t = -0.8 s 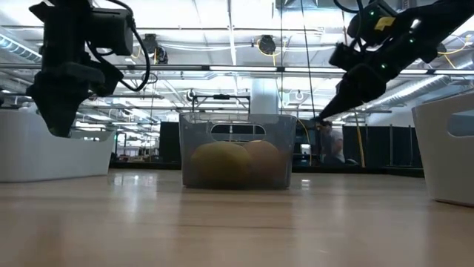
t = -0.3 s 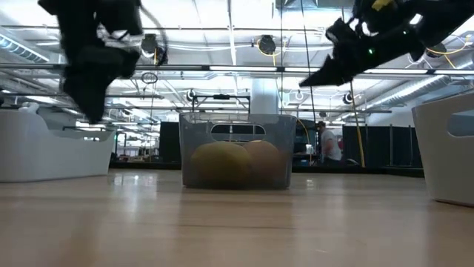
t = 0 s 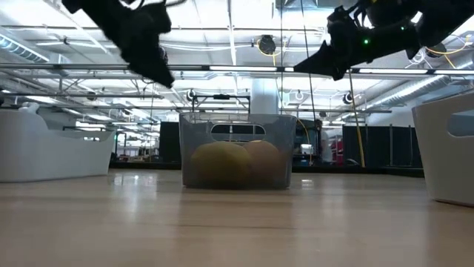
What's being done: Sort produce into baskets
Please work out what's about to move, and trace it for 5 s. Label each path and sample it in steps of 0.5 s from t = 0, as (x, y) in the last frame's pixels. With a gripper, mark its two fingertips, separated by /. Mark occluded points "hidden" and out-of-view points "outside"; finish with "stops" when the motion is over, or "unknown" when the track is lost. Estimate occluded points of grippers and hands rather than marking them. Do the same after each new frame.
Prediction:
robot's left gripper: (170, 89)/(172, 84) (162, 112)/(164, 111) (104, 157)/(115, 157) (169, 120)/(172, 108) (168, 49)/(168, 36) (142, 64)/(142, 50) (135, 89)/(135, 77) (134, 98)/(134, 88) (130, 108)/(134, 103) stops
robot's right gripper: (293, 69)/(293, 69) (294, 68)/(294, 68) (296, 60)/(296, 60) (304, 76)/(304, 76) (314, 70)/(314, 70) (323, 69)/(323, 69) (342, 85)/(342, 85) (347, 93)/(347, 93) (348, 102)/(348, 102) stops

